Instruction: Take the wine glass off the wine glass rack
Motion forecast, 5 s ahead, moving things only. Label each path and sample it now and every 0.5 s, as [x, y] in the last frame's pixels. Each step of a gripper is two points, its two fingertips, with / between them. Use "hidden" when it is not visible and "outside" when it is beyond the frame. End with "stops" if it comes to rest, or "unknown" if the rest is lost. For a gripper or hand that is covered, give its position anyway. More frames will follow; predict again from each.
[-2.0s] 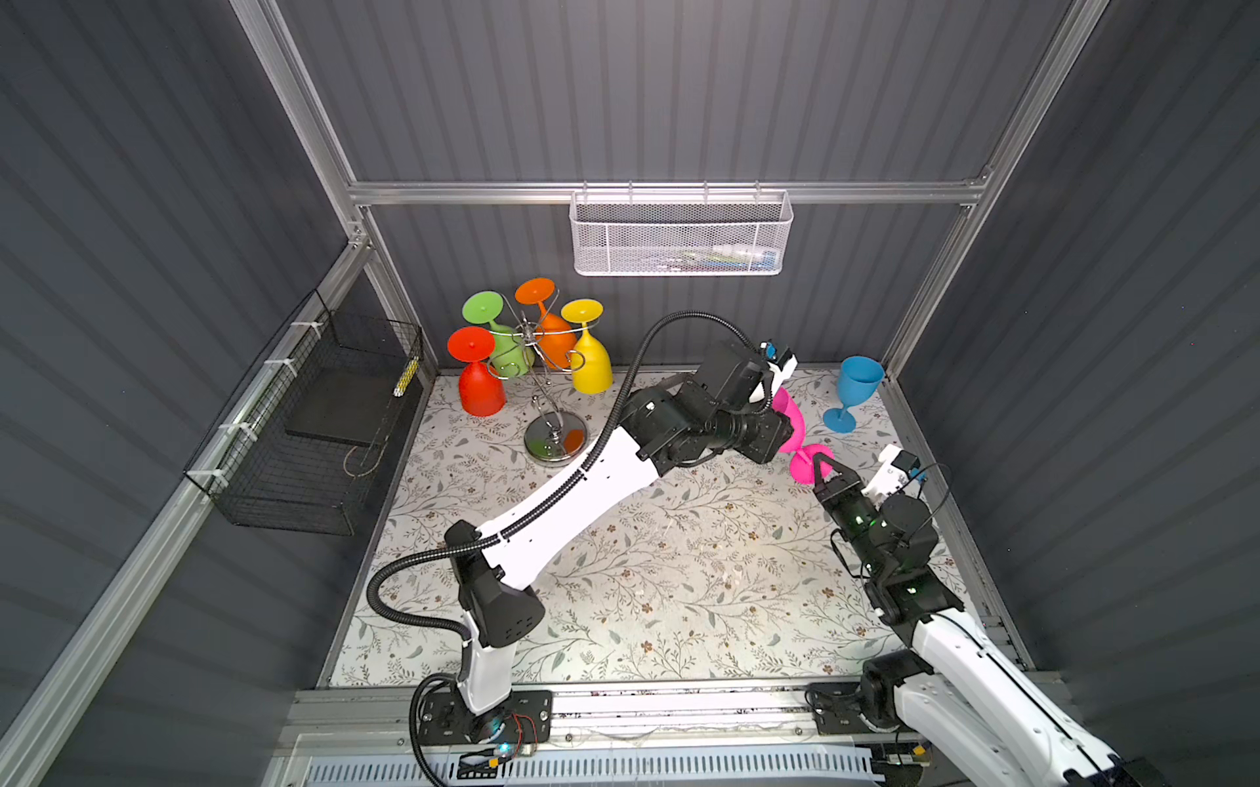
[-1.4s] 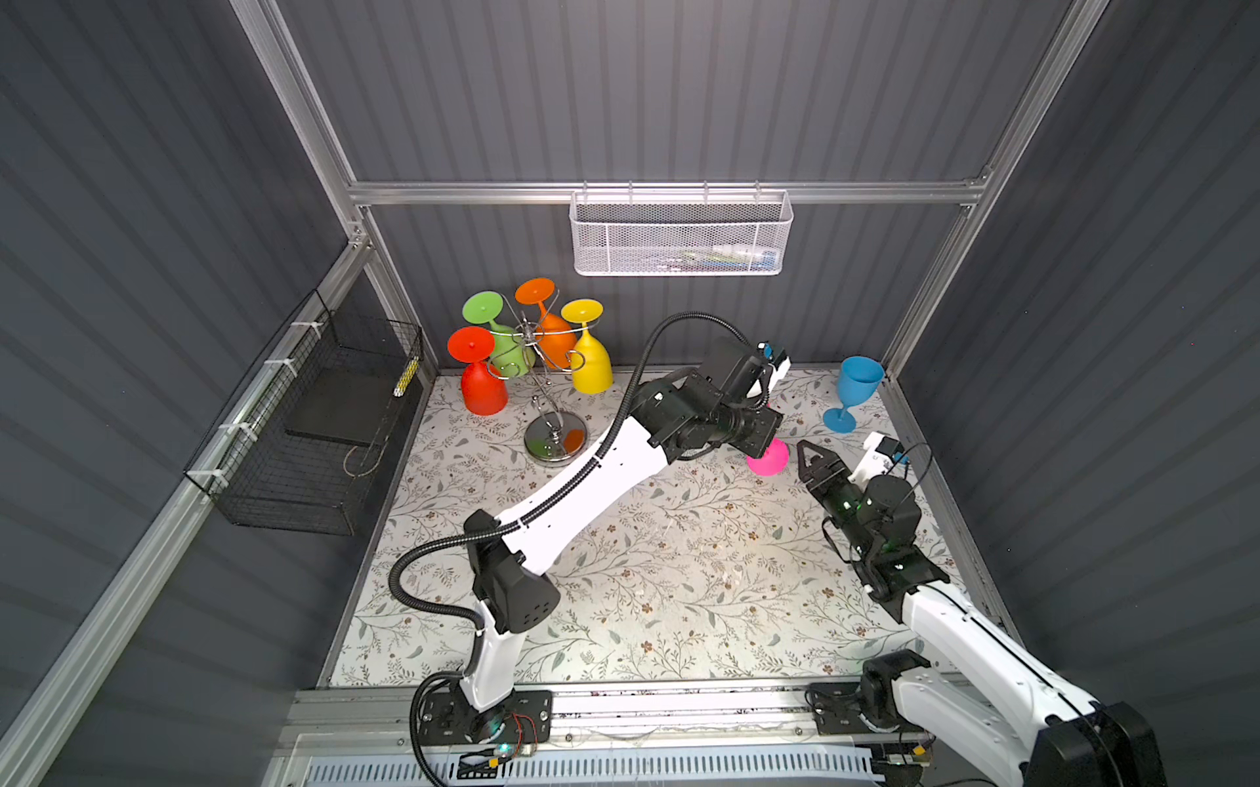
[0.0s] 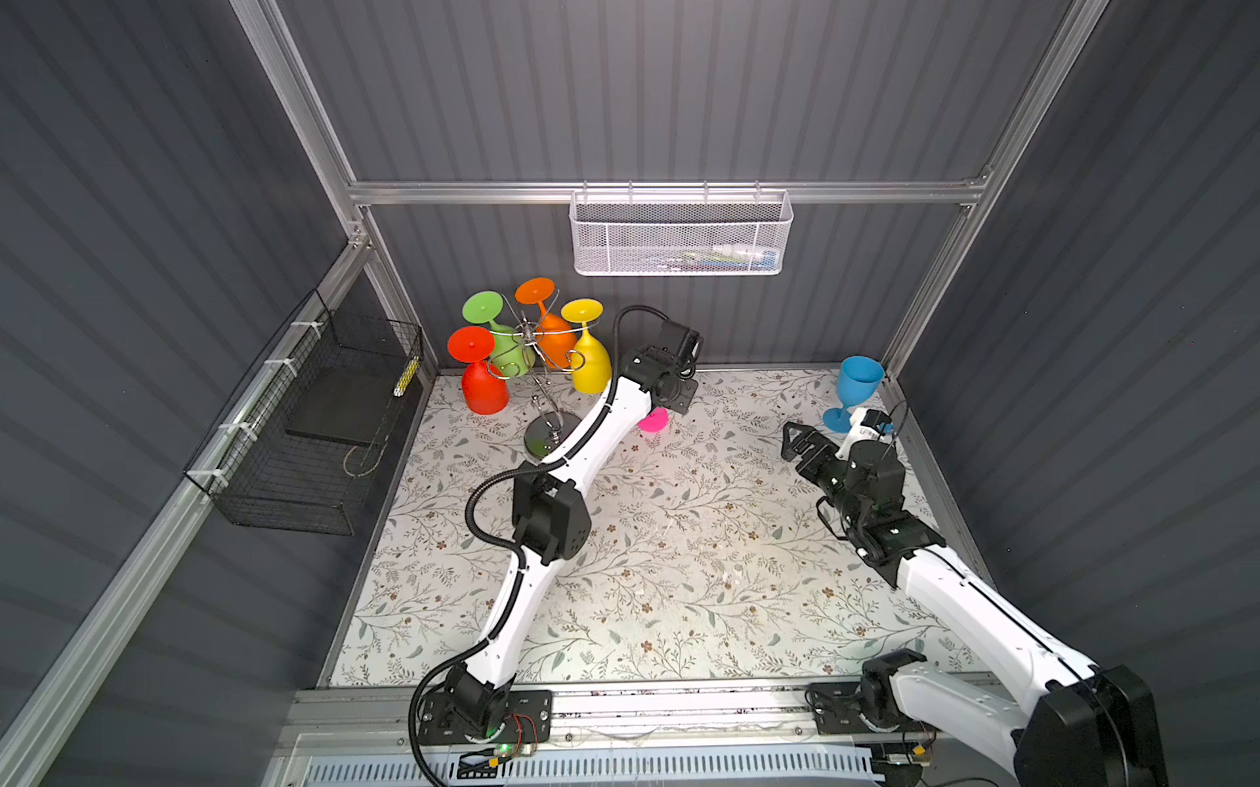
robot's left gripper: [671, 389]/[671, 389] [663, 382]/[684, 392] [660, 361]/[696, 376] [669, 337]/[713, 353] [634, 346]/[682, 354] [502, 334]/[543, 320] [460, 363]/[485, 339] [462, 367]/[479, 341] [468, 372]/[479, 347] [463, 366]/[472, 343] [463, 357]/[467, 345]
robot's right gripper: [787, 425]/[822, 449] [784, 426]/[819, 449] [780, 426]/[815, 447] [781, 424]/[818, 443] [745, 433]/[786, 436] [693, 465]/[734, 445] [664, 493]/[702, 461] [656, 501]/[693, 466] stops

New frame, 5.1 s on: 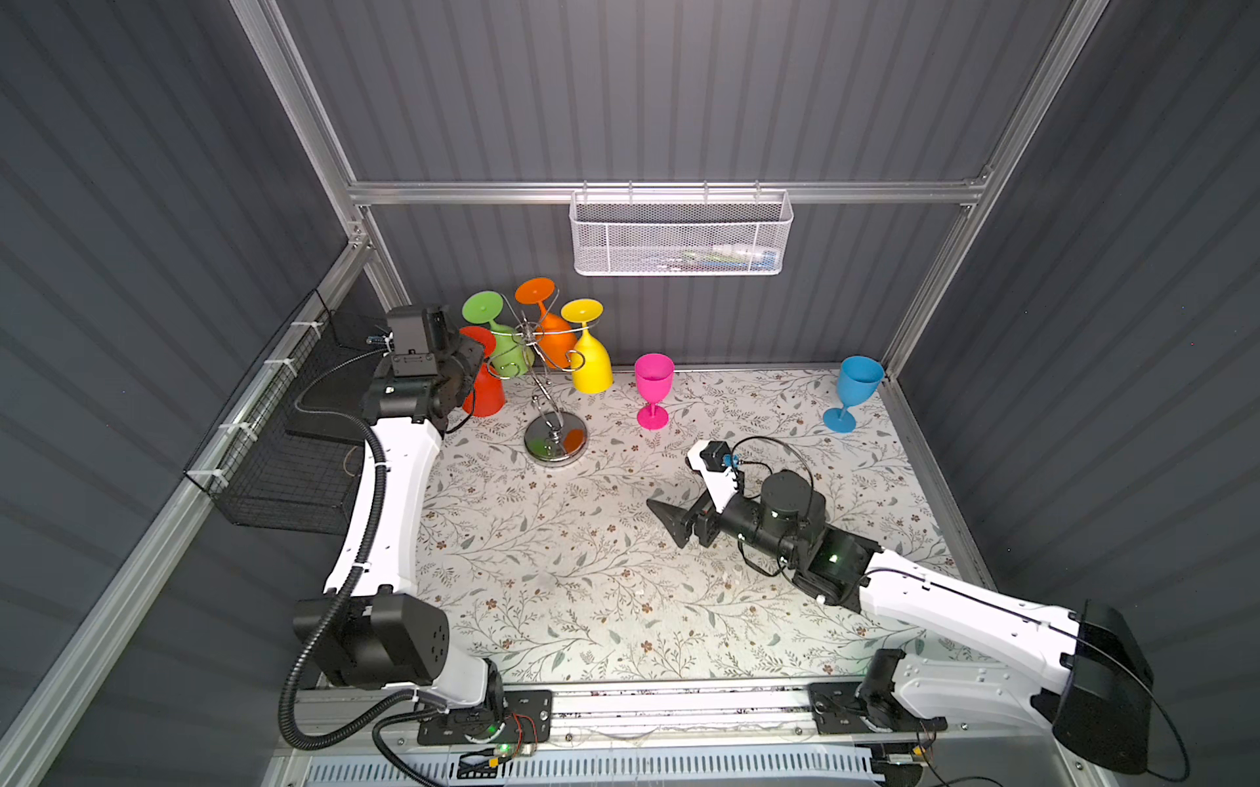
red wine glass: [478, 374] [482, 370] [465, 380] [465, 379] [466, 380] [460, 386] [455, 381] [469, 368] [482, 371] [487, 387] [501, 430]
robot's left gripper: [463, 357]/[467, 345] [465, 354]/[467, 348] [464, 344]/[464, 344] [463, 341]/[463, 341] [463, 345]/[463, 345] [455, 353]/[455, 353] [449, 343]/[449, 343] [468, 331]/[468, 331] [479, 335]/[479, 335] [478, 358]/[478, 358] [493, 405]/[493, 405]
robot's right gripper: [647, 503]/[683, 462] [612, 513]/[646, 460] [614, 508]/[650, 453] [613, 508]/[649, 454] [613, 509]/[649, 454] [612, 511]/[648, 456] [612, 511]/[647, 456] [612, 511]/[647, 456] [610, 516]/[644, 460] [609, 519]/[643, 463] [616, 513]/[653, 463]

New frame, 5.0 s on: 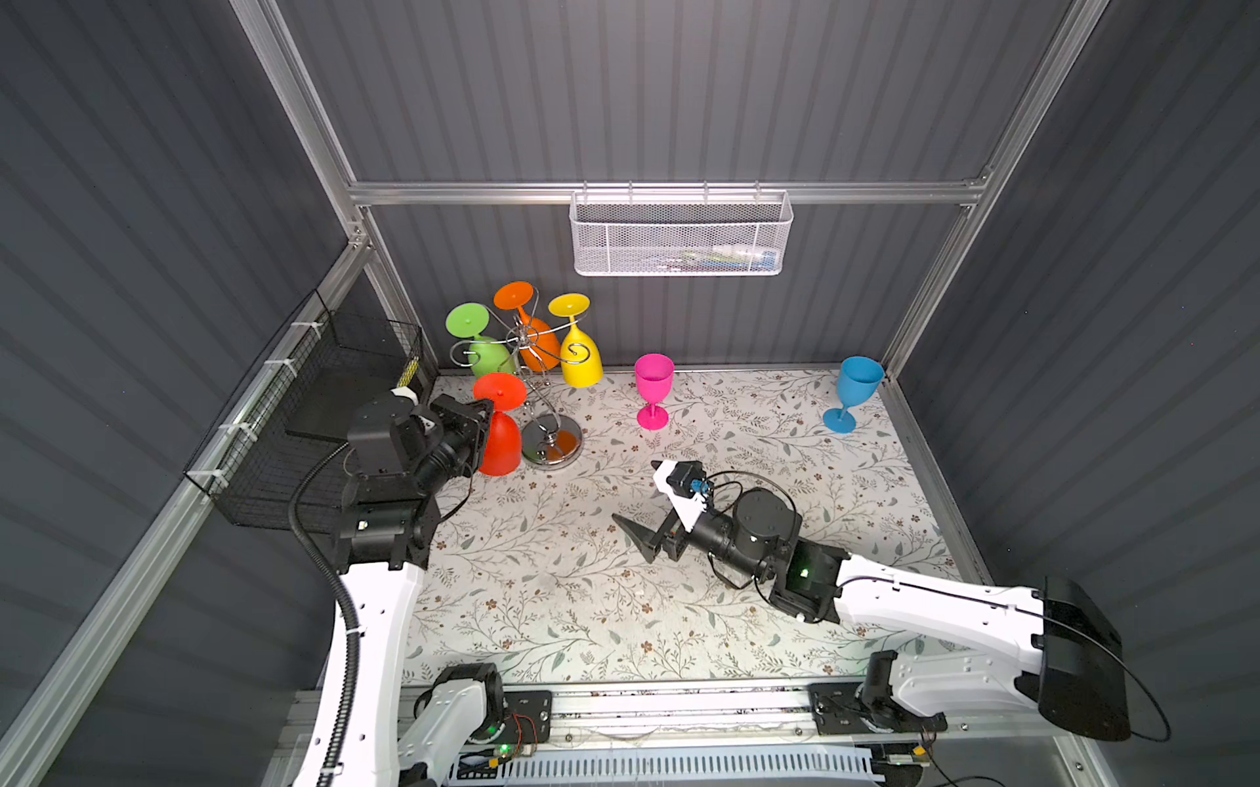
red wine glass: [498, 427] [561, 460] [637, 473] [711, 463] [746, 457] [751, 460] [757, 454] [761, 442] [762, 435] [761, 430] [754, 429]
robot's left gripper: [491, 401]/[491, 401] [549, 447]/[549, 447] [677, 499]/[677, 499] [744, 525]/[744, 526] [771, 518]/[771, 518] [771, 512]/[774, 515] [722, 429]/[758, 454] [730, 410]/[763, 429] [743, 423]/[764, 434] [749, 423]/[753, 424] [751, 415]/[752, 415]
robot's right gripper: [614, 514]/[651, 464] [682, 434]/[728, 425] [774, 431]/[807, 461] [790, 469]/[816, 506] [786, 498]/[800, 523] [786, 501]/[787, 503] [792, 490]/[793, 492] [789, 471]/[790, 472] [788, 461]/[789, 462] [787, 458]/[788, 459] [780, 447]/[786, 454]

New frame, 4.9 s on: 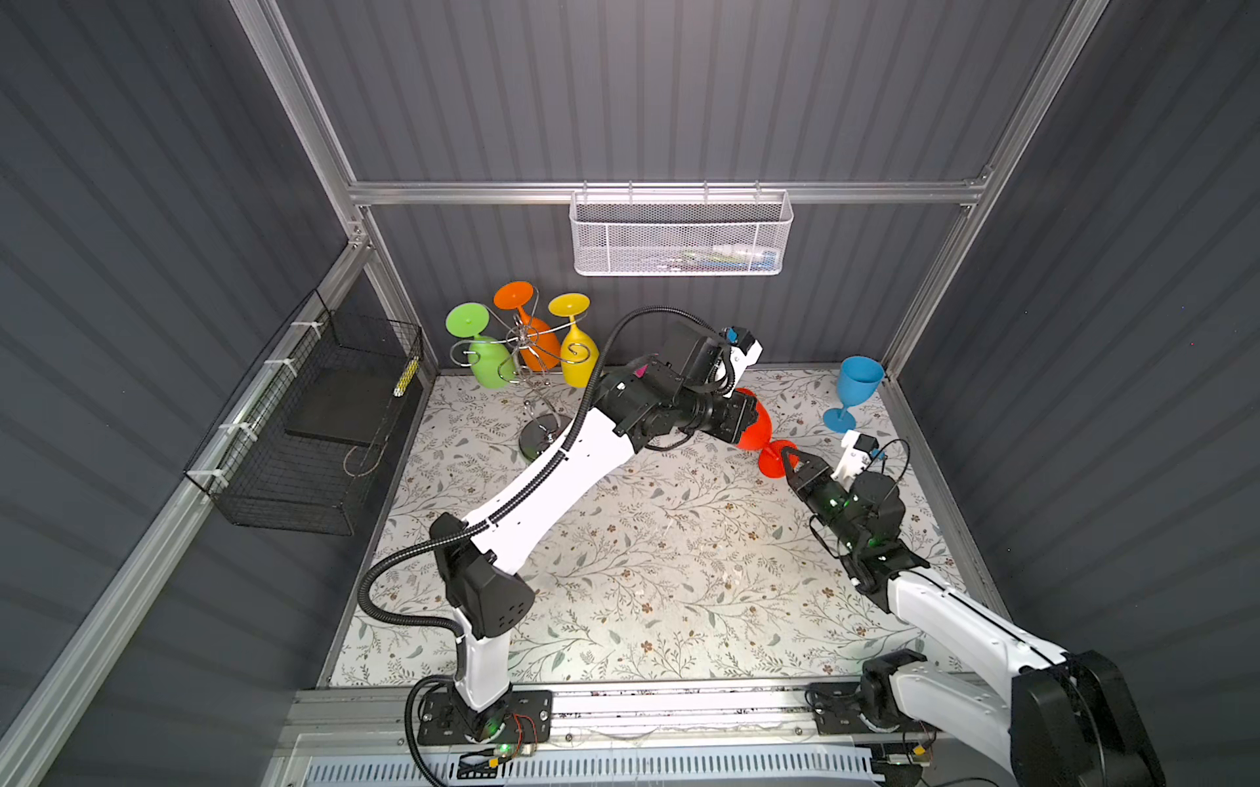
red wine glass: [758, 429] [736, 429] [705, 430] [673, 430] [652, 431] stops
robot's left gripper: [754, 415]/[754, 415] [735, 411]/[735, 411] [690, 416]/[691, 416] [674, 420]/[674, 420] [669, 415]/[674, 418] [658, 378]/[704, 394] [606, 318]/[666, 334] [510, 362]/[569, 372] [464, 384]/[518, 387] [512, 387]/[556, 386] [534, 381]/[574, 377]
robot's right gripper: [782, 449]/[786, 453] [776, 437]/[787, 451] [792, 429]/[806, 445] [790, 432]/[806, 447] [781, 435]/[799, 448] [777, 420]/[799, 431] [723, 395]/[753, 400] [657, 385]/[688, 385] [622, 389]/[652, 388] [626, 395]/[657, 394] [632, 403]/[664, 400]

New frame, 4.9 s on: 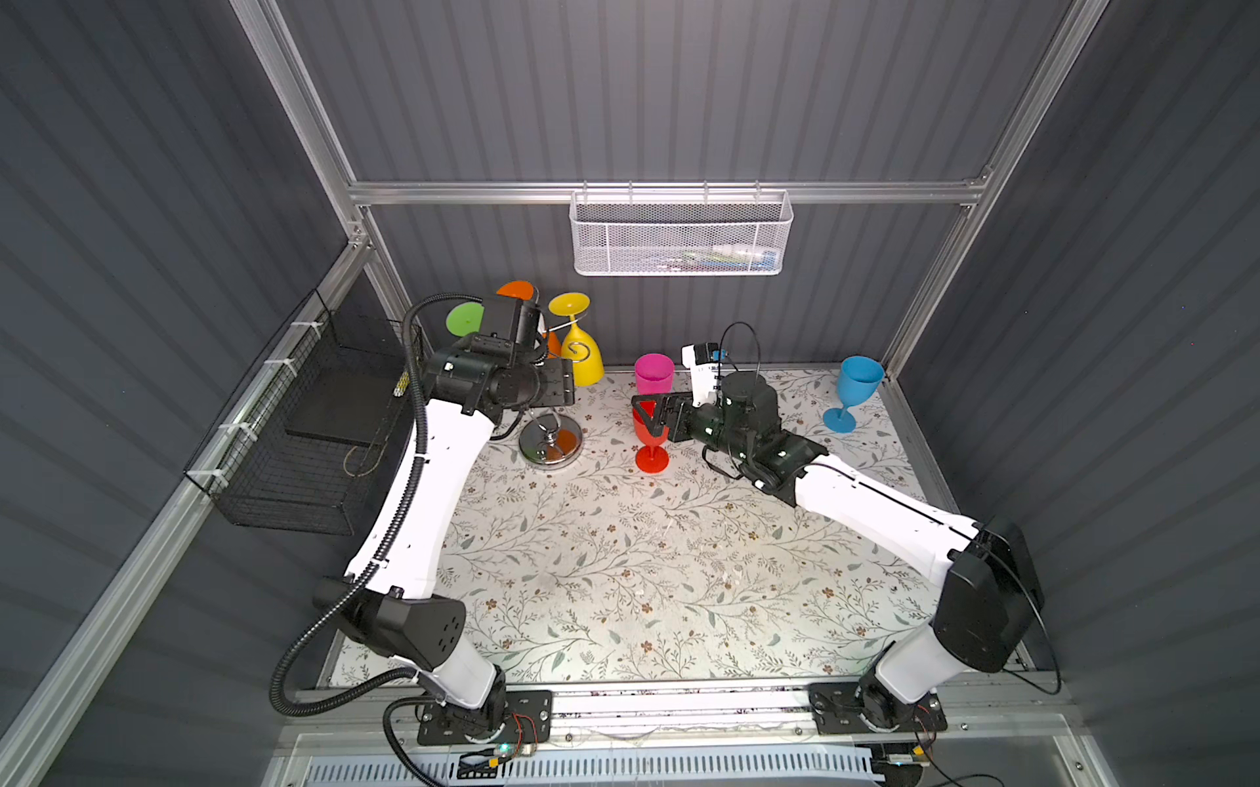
yellow wine glass: [579, 342] [581, 344] [581, 365] [581, 386] [578, 393] [584, 385] [585, 383] [585, 384] [579, 385] [568, 396] [558, 412]
orange wine glass: [532, 327] [535, 327] [550, 334] [565, 342] [573, 347] [556, 344] [552, 345] [553, 347] [552, 348] [557, 354] [567, 362]
green wine glass: [484, 348] [486, 344] [502, 341] [518, 337] [529, 334] [511, 341] [505, 346] [506, 346] [506, 345] [513, 343] [523, 341]
robot's left gripper: [530, 384]/[571, 381] [521, 378]/[563, 374] [475, 372]/[518, 364] [459, 366]/[502, 358] [459, 349]/[500, 340] [464, 362]/[519, 351] [466, 360]/[522, 353] [474, 375]/[528, 369] [472, 387]/[526, 381] [450, 369]/[505, 362] [453, 355]/[506, 346]
robot's right gripper: [632, 401]/[663, 398] [635, 403]/[667, 399] [636, 403]/[668, 399] [637, 405]/[668, 400] [634, 404]/[665, 400] [612, 372]/[631, 385] [601, 370]/[616, 389] [603, 365]/[618, 384] [607, 367]/[622, 385] stops

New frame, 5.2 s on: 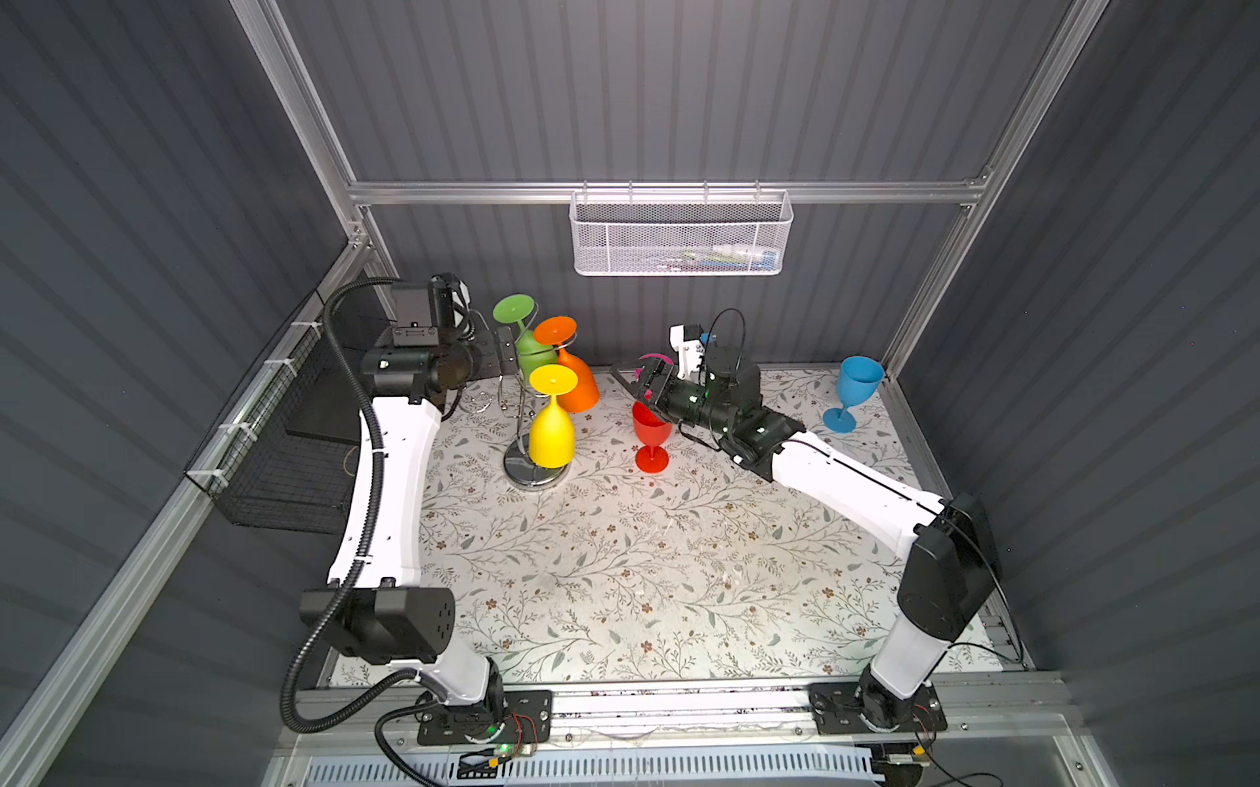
yellow wine glass: [553, 419] [553, 417] [553, 417] [553, 411] [557, 399] [557, 401] [557, 403] [547, 402] [537, 395] [535, 388] [551, 382]
robot's left gripper: [458, 354]/[512, 345] [470, 370]/[523, 362] [486, 379]/[538, 380] [491, 383]/[543, 394] [485, 387]/[539, 401] [481, 390]/[536, 404] [469, 390]/[527, 400] stops
robot's right gripper: [611, 370]/[629, 386] [597, 367]/[612, 385] [571, 383]/[580, 395] [560, 384]/[566, 394] [563, 382]/[564, 383] [565, 382]/[565, 384] [564, 386]/[565, 387] [552, 390]/[553, 391] [538, 379]/[539, 380] [540, 371]/[540, 372] [557, 364]/[557, 365]

